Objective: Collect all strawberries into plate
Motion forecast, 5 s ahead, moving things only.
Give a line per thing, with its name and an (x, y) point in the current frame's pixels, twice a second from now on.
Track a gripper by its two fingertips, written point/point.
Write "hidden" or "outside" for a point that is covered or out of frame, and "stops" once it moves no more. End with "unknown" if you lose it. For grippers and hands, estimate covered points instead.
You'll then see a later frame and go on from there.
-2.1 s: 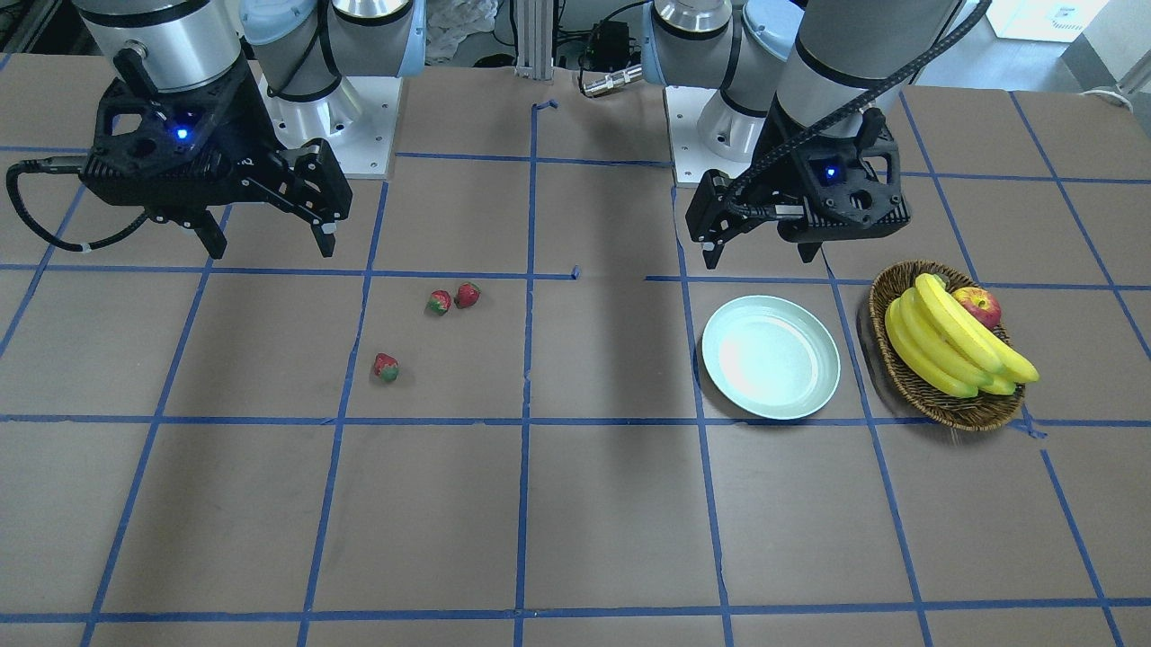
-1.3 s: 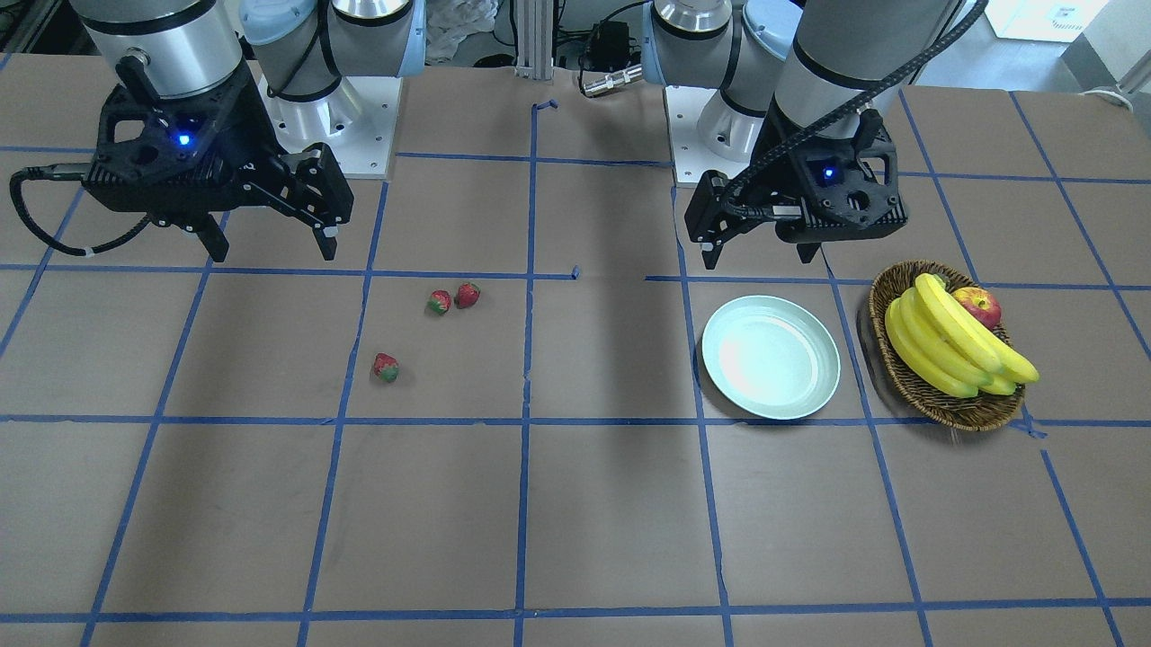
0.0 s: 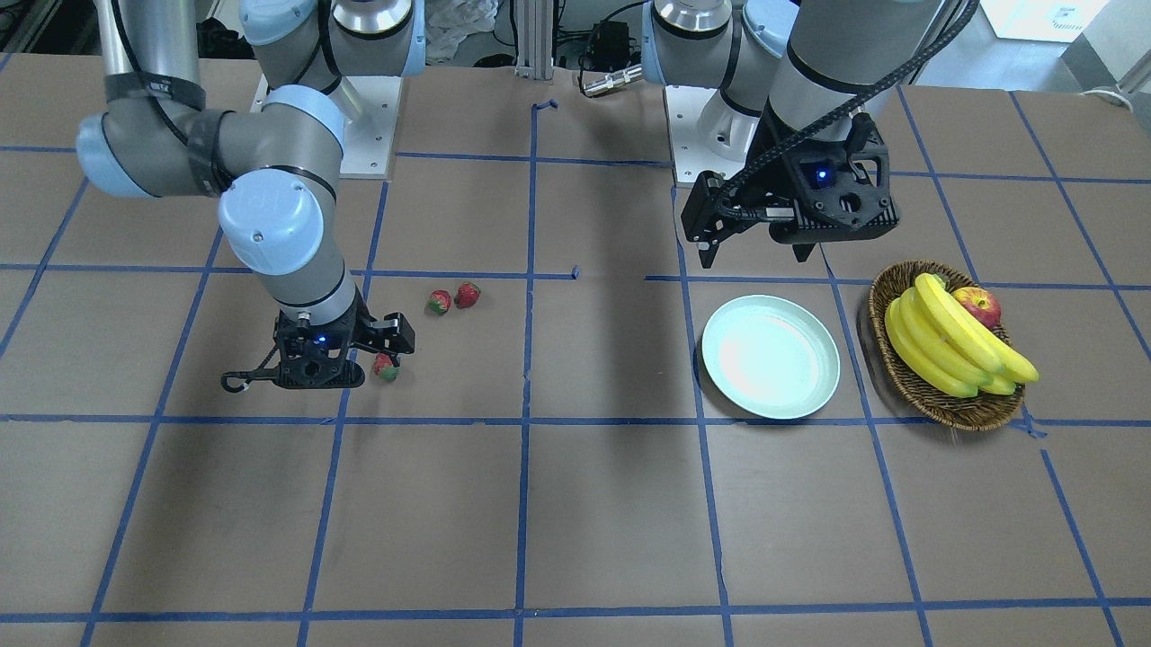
red strawberry: (385, 367) (385, 367) (422, 361) (464, 356) (506, 350) (528, 350) (546, 352) (563, 354) stops
robot's right gripper: (394, 358)/(326, 360) (406, 362)/(346, 364) (390, 369)/(363, 370) (405, 385)/(383, 386) (505, 363)/(483, 364) (566, 336)/(545, 340) (579, 339)/(541, 346) (531, 350)/(467, 353) (461, 326)/(399, 319) (455, 315)/(398, 307) (453, 307)/(400, 300)

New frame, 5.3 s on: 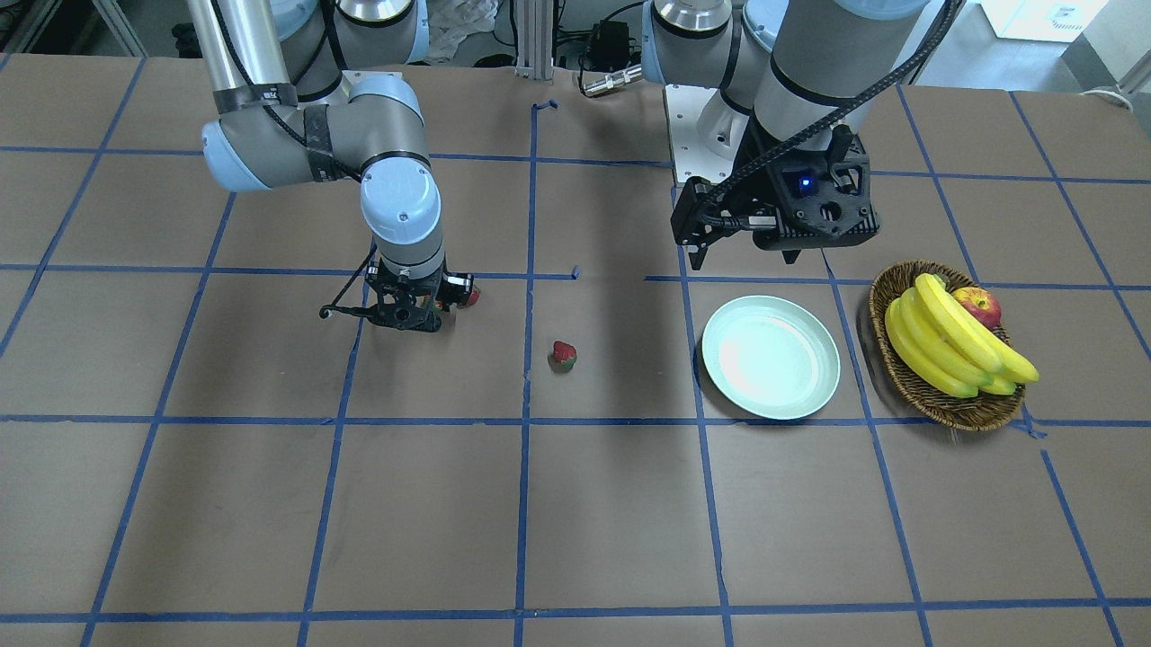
robot's right gripper: (448, 305)/(405, 300) (437, 306)/(416, 303) (446, 322)/(424, 320) (558, 316)/(535, 317) (630, 335)/(608, 337) (626, 348)/(604, 349) (631, 332)/(573, 335) (540, 319)/(476, 314) (494, 310)/(433, 306) (492, 303)/(439, 296) (489, 297)/(442, 290)

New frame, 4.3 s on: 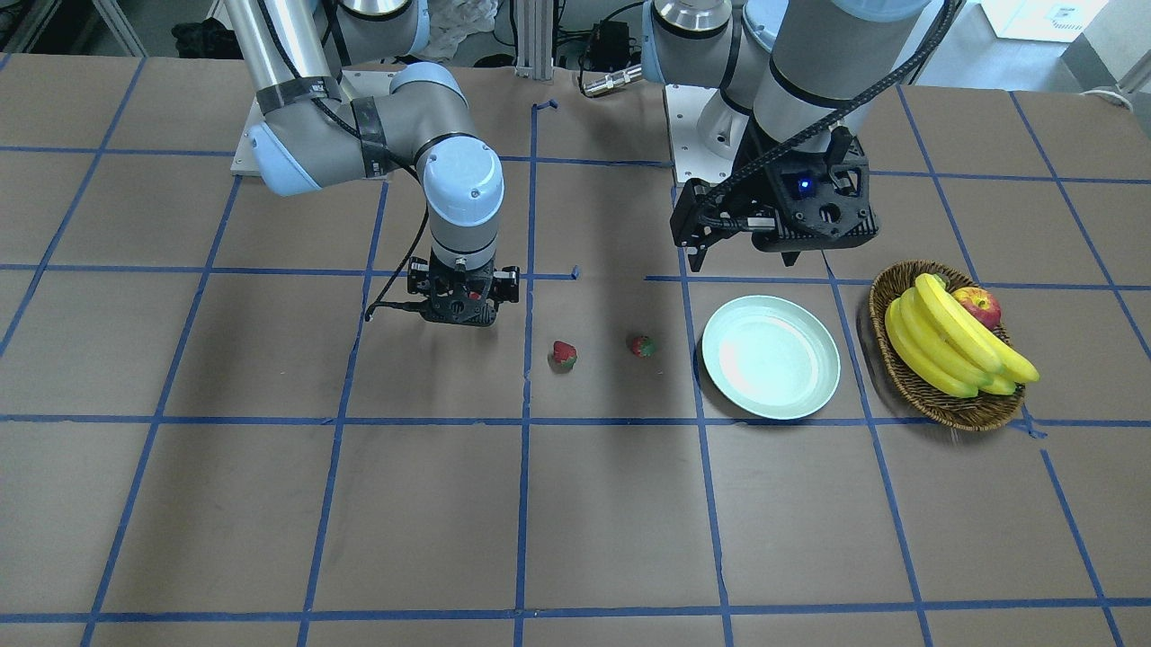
red strawberry: (468, 295) (468, 293) (481, 292) (523, 294) (561, 307) (596, 327) (605, 330) (614, 333) stops
robot's right gripper: (493, 305)/(436, 299) (489, 298)/(442, 291) (479, 297)/(453, 293) (509, 300)/(489, 298) (592, 306)/(571, 306) (606, 323)/(585, 323) (616, 326)/(559, 327) (491, 317)/(422, 318) (365, 262)/(281, 253) (343, 248)/(252, 237) (338, 243)/(244, 235)

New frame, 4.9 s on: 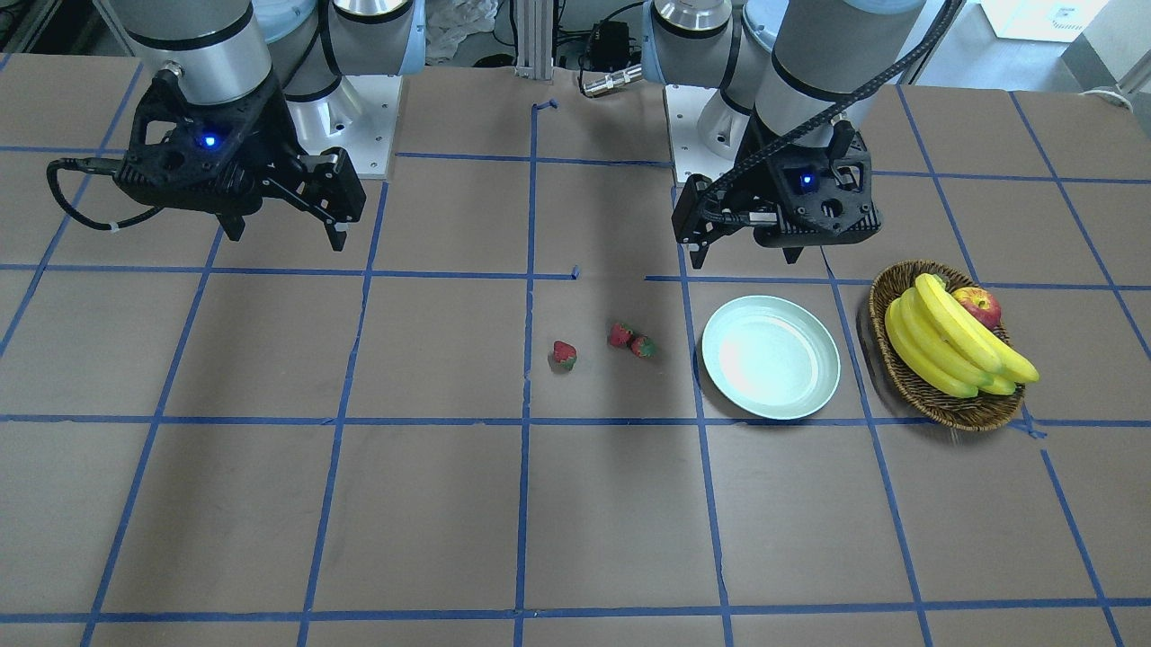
red strawberry: (640, 345) (640, 345) (640, 345) (640, 345) (640, 345) hidden hidden hidden hidden hidden (770, 343)
robot's left gripper: (784, 256)/(700, 262) (784, 258)/(699, 264) (770, 273)/(690, 280) (713, 328)/(646, 331) (682, 329)/(627, 341) (670, 342)/(624, 363) (656, 343)/(636, 353) (670, 347)/(651, 354) (755, 352)/(734, 358) (789, 343)/(769, 348) (806, 338)/(751, 349)

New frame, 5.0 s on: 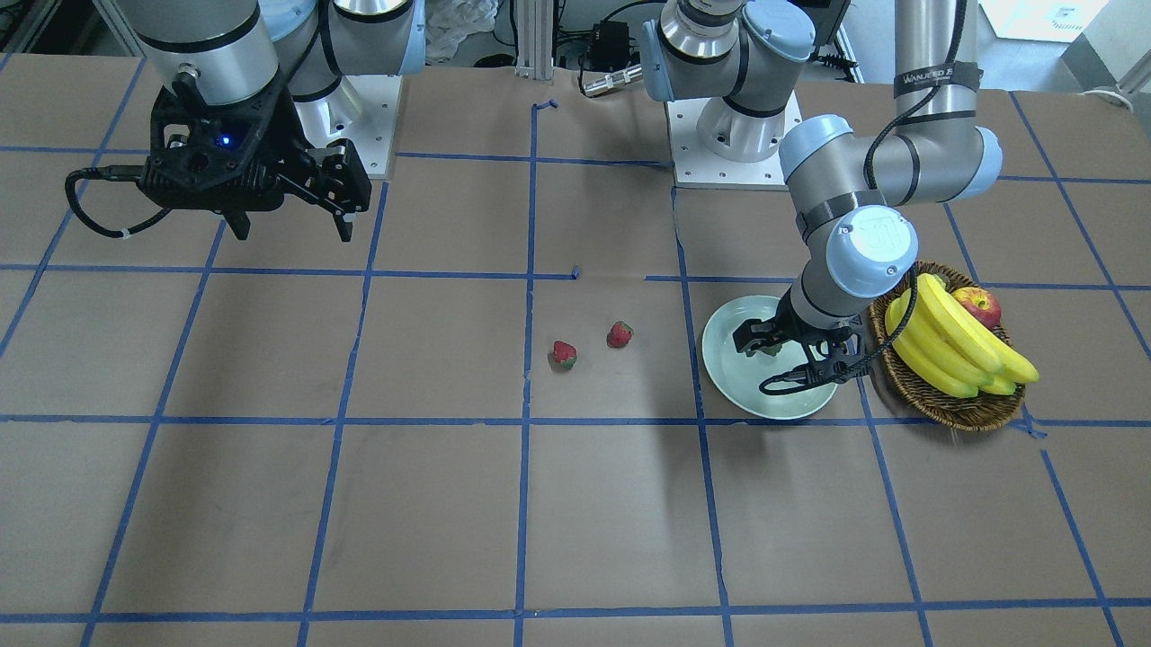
red strawberry: (619, 334) (619, 334) (619, 334) (619, 334) (636, 338) (654, 343) (665, 345) hidden hidden hidden (732, 356)
robot's left gripper: (805, 339)/(748, 349) (712, 341)/(654, 344) (651, 332)/(601, 331) (637, 340)/(599, 339) (630, 339)/(610, 339) (639, 343)/(620, 342) (724, 347)/(705, 345) (754, 344)/(730, 341) (754, 349)/(693, 346) (653, 349)/(591, 353) (600, 358)/(545, 365)

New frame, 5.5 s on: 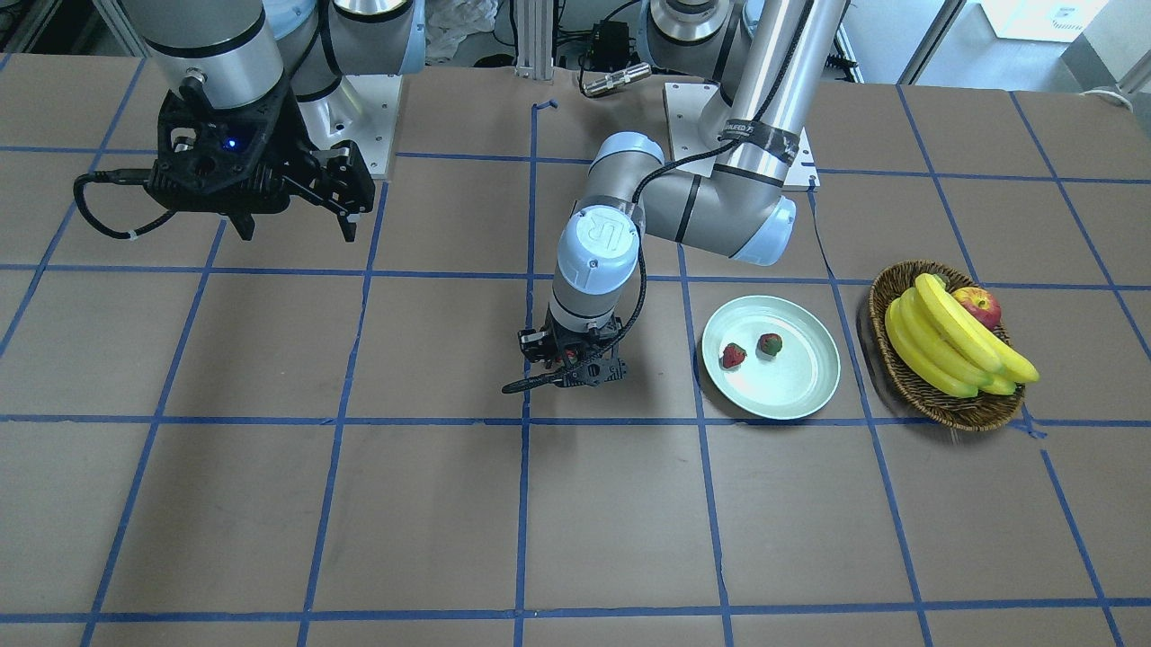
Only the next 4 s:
red strawberry: (563, 354) hidden hidden hidden hidden hidden (790, 357) stops
robot's left gripper: (582, 357)/(547, 363) (588, 358)/(567, 360) (683, 343)/(662, 344) (776, 331)/(755, 331) (792, 342)/(772, 342) (817, 344)/(763, 344) (841, 342)/(771, 342) (790, 306)/(708, 305) (791, 257)/(702, 256)

